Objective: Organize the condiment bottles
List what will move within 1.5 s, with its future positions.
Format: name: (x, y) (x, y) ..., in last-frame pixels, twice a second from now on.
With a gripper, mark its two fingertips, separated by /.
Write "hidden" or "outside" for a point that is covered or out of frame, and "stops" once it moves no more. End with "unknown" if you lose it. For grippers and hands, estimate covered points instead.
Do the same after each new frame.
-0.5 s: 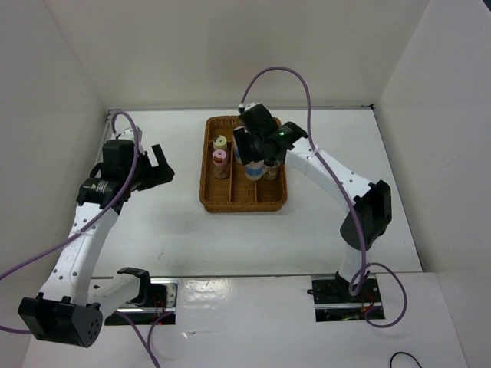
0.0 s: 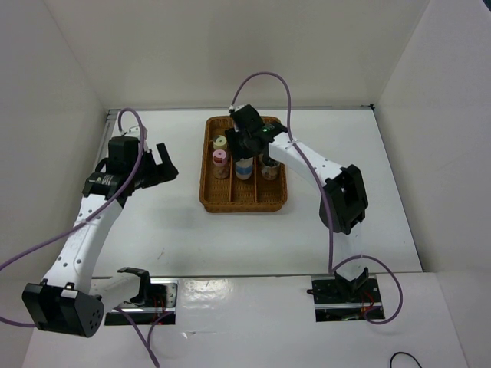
robot's left gripper: (151, 178)/(177, 171) (155, 179)/(180, 172) (157, 175)/(181, 169) (156, 168)/(180, 162)
robot's right gripper: (235, 157)/(251, 152) (232, 160)/(251, 153) (233, 154)/(258, 146) (265, 128)/(295, 126)

